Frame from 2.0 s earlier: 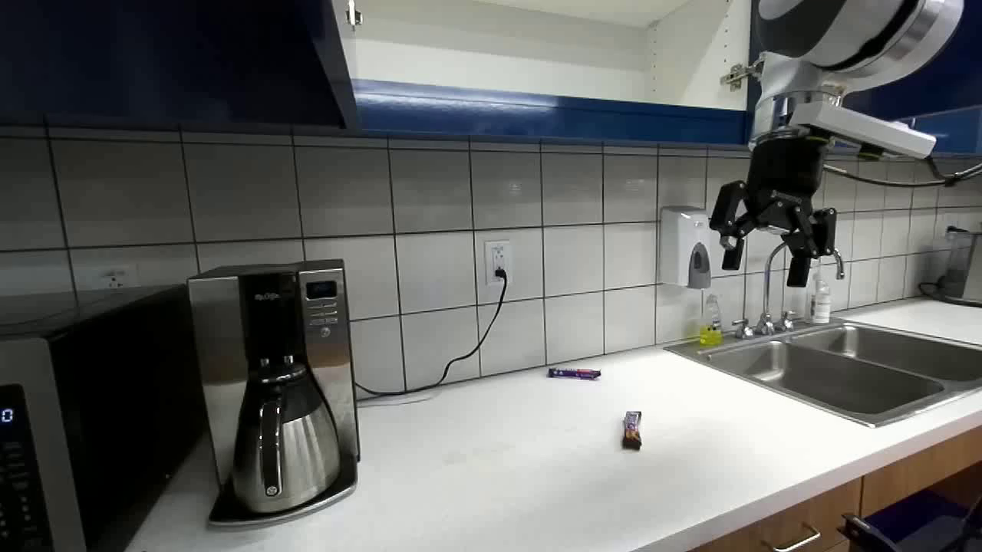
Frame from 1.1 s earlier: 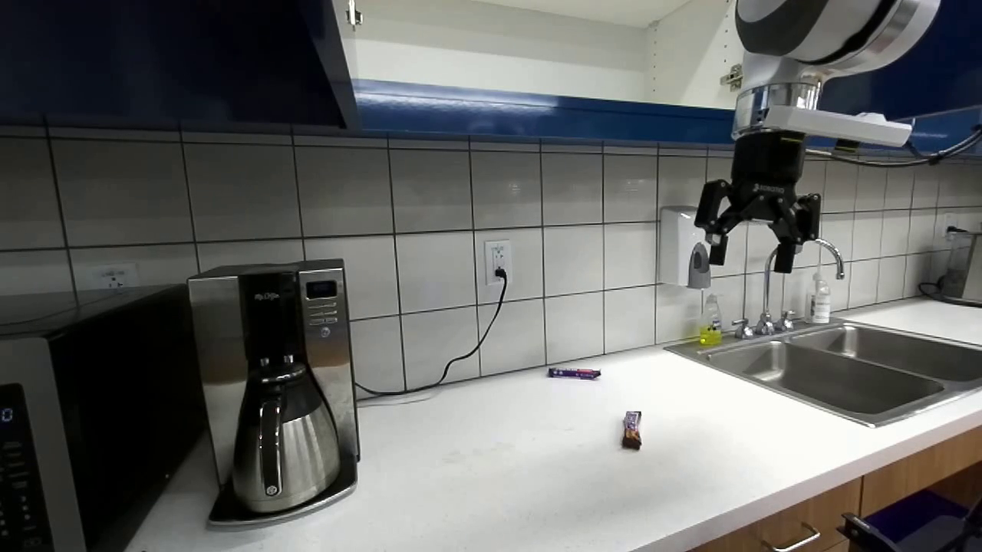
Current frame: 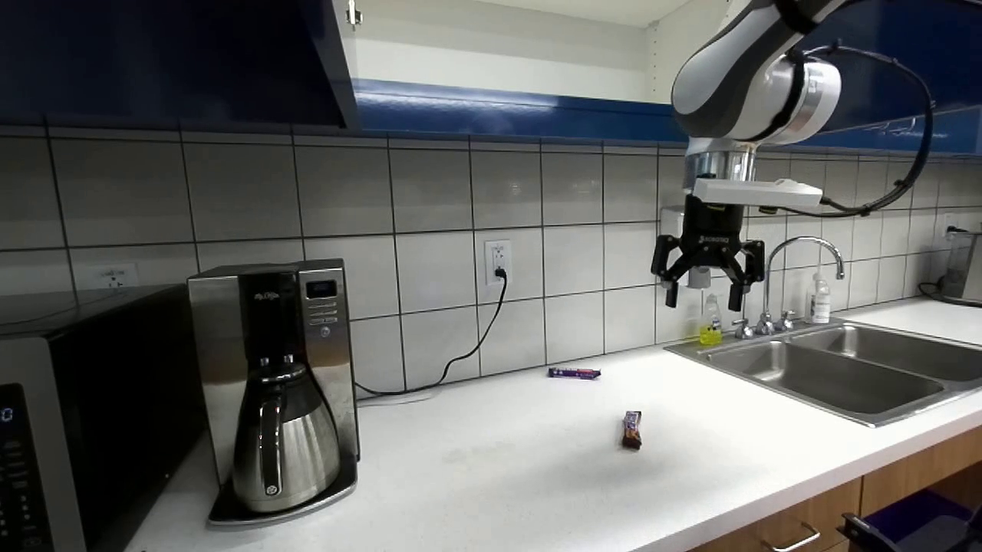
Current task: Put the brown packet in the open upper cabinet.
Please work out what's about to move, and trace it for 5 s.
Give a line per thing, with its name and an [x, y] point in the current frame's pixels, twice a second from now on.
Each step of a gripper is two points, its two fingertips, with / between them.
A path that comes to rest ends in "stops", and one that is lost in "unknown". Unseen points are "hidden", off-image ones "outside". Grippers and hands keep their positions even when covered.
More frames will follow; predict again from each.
gripper: [731, 311]/[674, 308] [705, 343]/[651, 342] [683, 380]/[632, 380] [667, 399]/[620, 399] [666, 404]/[620, 404] [666, 404]/[620, 404] [669, 405]/[621, 403] [661, 411]/[613, 408] [664, 417]/[617, 415] [663, 424]/[617, 422] [659, 427]/[613, 425]

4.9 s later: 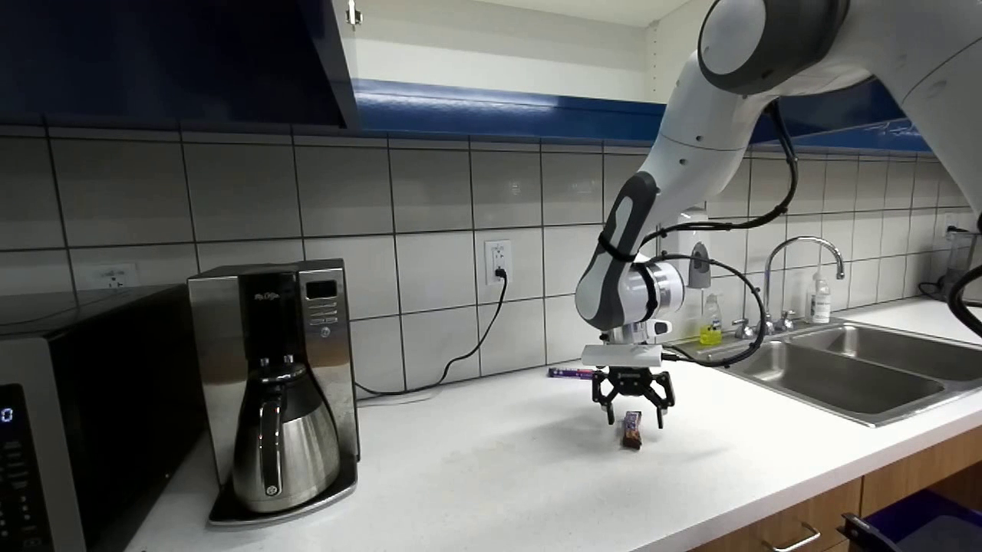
brown candy bar packet: [632, 429] [632, 429] [632, 429] [629, 427] [627, 416] [634, 411] [648, 412] [659, 391] [659, 337] [652, 265] [649, 199]
gripper: [660, 427]/[614, 424] [658, 428]/[613, 425] [644, 433]/[623, 432] [636, 431]/[627, 430] [631, 417]/[622, 417] [635, 411]/[626, 412] [646, 412]/[638, 415] [660, 401]/[652, 405] [654, 336]/[646, 338] [646, 257]/[637, 258] [647, 202]/[638, 202]

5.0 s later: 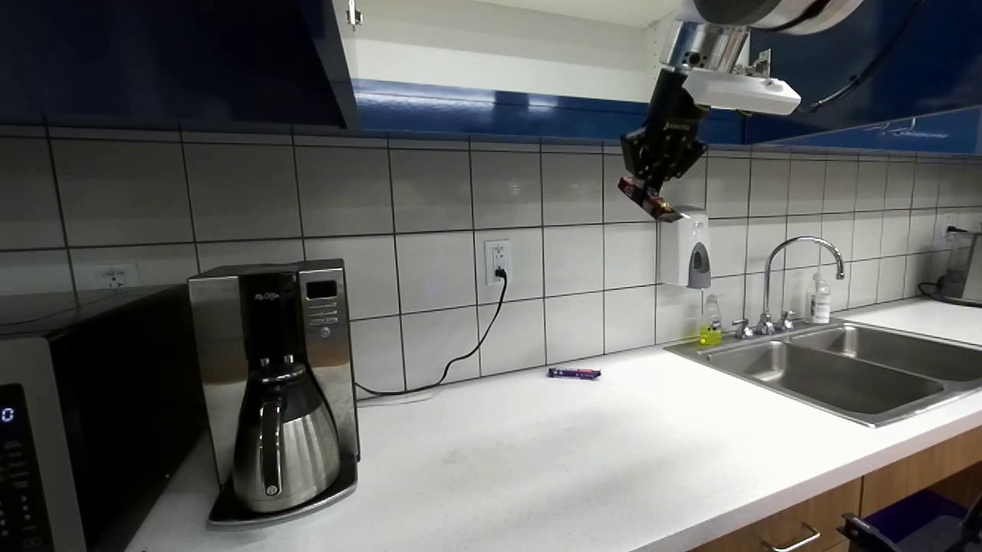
brown candy bar packet: [649, 199] [643, 141] [632, 97] [612, 76] [591, 65] [571, 66] [559, 75] [546, 83] hidden hidden hidden
gripper: [647, 202]/[638, 202] [645, 140]/[636, 139] [633, 96]/[624, 94] [613, 74]/[603, 72] [590, 66]/[581, 64] [572, 70]/[562, 68] [561, 67]/[552, 65] [549, 84]/[540, 83] [541, 95]/[533, 93] [552, 95]/[524, 89] [563, 89]/[523, 81]

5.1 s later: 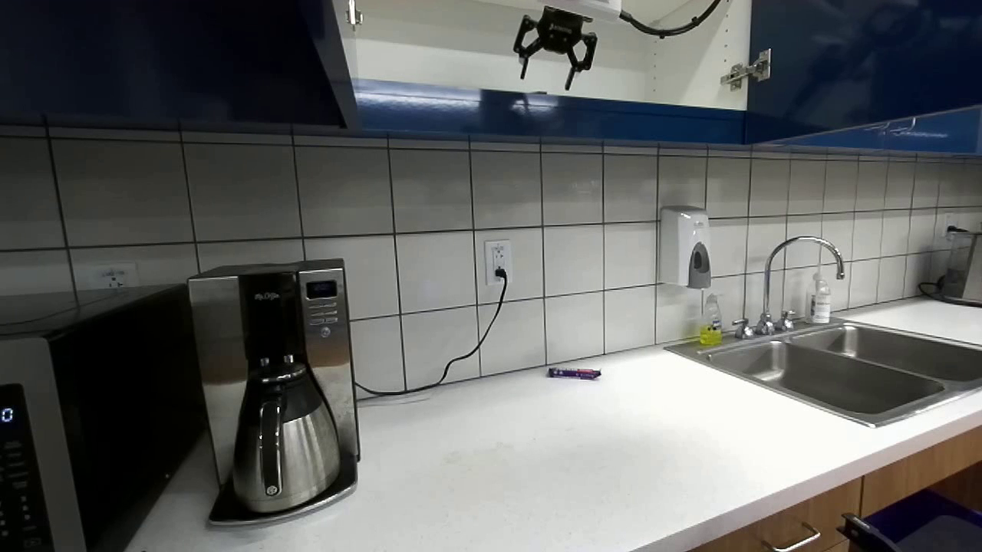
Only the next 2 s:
gripper: [566, 88]/[525, 79] [580, 82]/[537, 72] [601, 74]/[555, 64] [631, 88]/[584, 84] [649, 128]/[607, 130]

